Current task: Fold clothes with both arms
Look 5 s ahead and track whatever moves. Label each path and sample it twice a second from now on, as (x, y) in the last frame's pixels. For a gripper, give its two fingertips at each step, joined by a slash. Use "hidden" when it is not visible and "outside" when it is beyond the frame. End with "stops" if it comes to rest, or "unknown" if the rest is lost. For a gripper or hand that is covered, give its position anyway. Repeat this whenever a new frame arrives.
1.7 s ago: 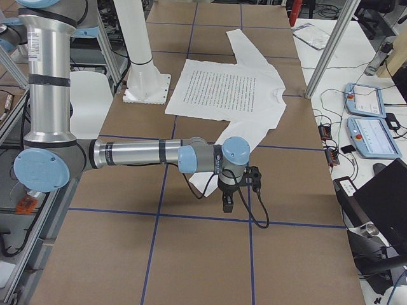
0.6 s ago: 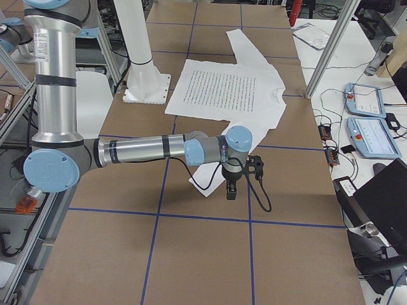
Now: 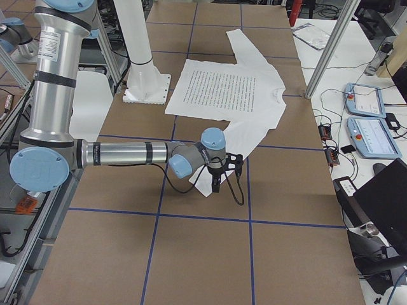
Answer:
robot's right gripper: (220, 172)/(218, 190) (209, 171)/(204, 186) (201, 175)/(198, 187) (198, 178)/(195, 189) (197, 180)/(195, 186) (200, 173)/(200, 173) (227, 138)/(227, 138) (247, 100)/(247, 100) (256, 72)/(256, 72) (244, 60)/(244, 60) (236, 58)/(236, 58)

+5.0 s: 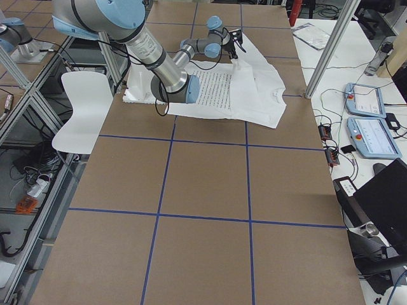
robot's left gripper: outside outside outside outside outside outside outside outside outside outside (242, 3)/(238, 9)
robot's right gripper: (237, 58)/(237, 58) (232, 58)/(232, 58) (231, 55)/(231, 62) (235, 63)/(235, 73) (237, 68)/(236, 78) (237, 64)/(236, 75) (235, 58)/(235, 69) (234, 47)/(233, 57) (240, 40)/(238, 50) (251, 54)/(249, 63) (264, 76)/(264, 87)

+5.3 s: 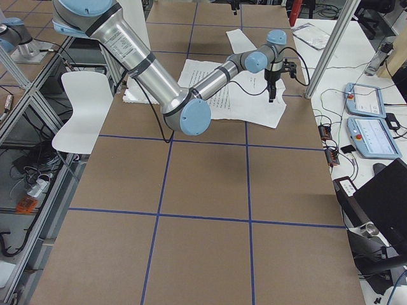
robot's left gripper: (238, 10)/(235, 15) (232, 20)/(230, 24) (230, 25)/(227, 29) (229, 28)/(226, 31) (229, 29)/(226, 33) (229, 30)/(227, 34) (229, 30)/(226, 34) (228, 31)/(227, 34) (228, 32)/(227, 33) (228, 32)/(228, 33) (232, 34)/(232, 34)
robot's right gripper: (269, 92)/(271, 103) (268, 119)/(273, 134) (267, 124)/(271, 139) stops

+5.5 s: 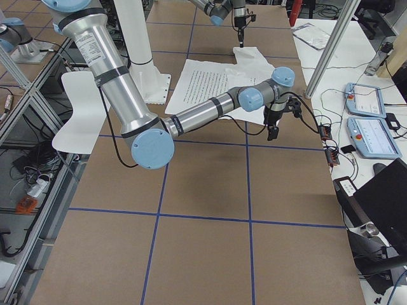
robot's left gripper: (242, 48)/(242, 48) (246, 67)/(246, 67) (238, 83)/(238, 83) (229, 90)/(229, 90) (223, 94)/(221, 95) (221, 89)/(215, 91) (223, 71)/(215, 76) (219, 55)/(212, 60) (211, 47)/(205, 52) (200, 51)/(195, 57) (194, 55)/(190, 62)
robot's right gripper: (265, 124)/(269, 139) (265, 124)/(269, 139) (265, 124)/(269, 139) (265, 124)/(269, 139) (265, 124)/(269, 139) (264, 120)/(268, 135) (249, 109)/(250, 123) (221, 100)/(219, 113) (195, 97)/(190, 109) (182, 96)/(177, 108) (182, 96)/(176, 108)

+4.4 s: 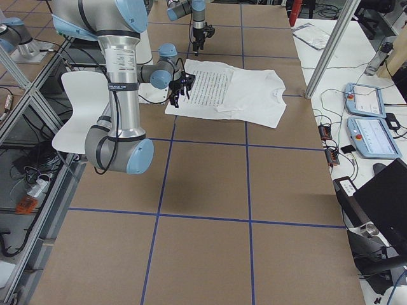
robot's left gripper: (202, 50)/(197, 56) (194, 55)/(190, 61) (191, 57)/(187, 64) (189, 60)/(186, 64) (188, 62)/(187, 63) stops
robot's right gripper: (183, 96)/(178, 107) (182, 96)/(176, 108) (181, 96)/(176, 108) (181, 96)/(176, 108) (181, 96)/(176, 108) (179, 97)/(174, 108) (175, 101)/(168, 111) (172, 103)/(166, 112) stops

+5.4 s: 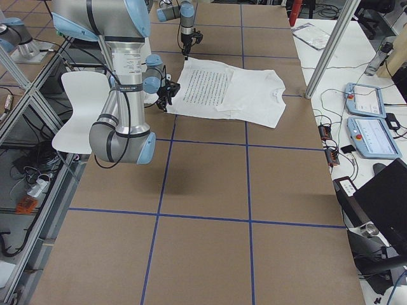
white long-sleeve printed shirt: (229, 94) (229, 94) (229, 94) (229, 94) (229, 93) (228, 92) (222, 89) (218, 87) (225, 90) (229, 92) (233, 94)
robot's left gripper: (187, 60)/(186, 60) (187, 60)/(186, 60) (187, 59)/(186, 60) (187, 59)/(186, 60) (186, 59)/(186, 59) (182, 55)/(182, 55) (174, 43)/(174, 43) (178, 37)/(178, 38) (204, 36)/(204, 36) (220, 38)/(220, 38) (231, 48)/(231, 48)
robot's right gripper: (171, 105)/(166, 112) (169, 107)/(166, 111) (170, 106)/(166, 112) (170, 107)/(166, 112) (170, 107)/(170, 108) (174, 101)/(174, 101) (166, 91)/(166, 91) (167, 84)/(166, 84) (192, 81)/(191, 81) (221, 82)/(221, 83) (242, 92)/(242, 92)

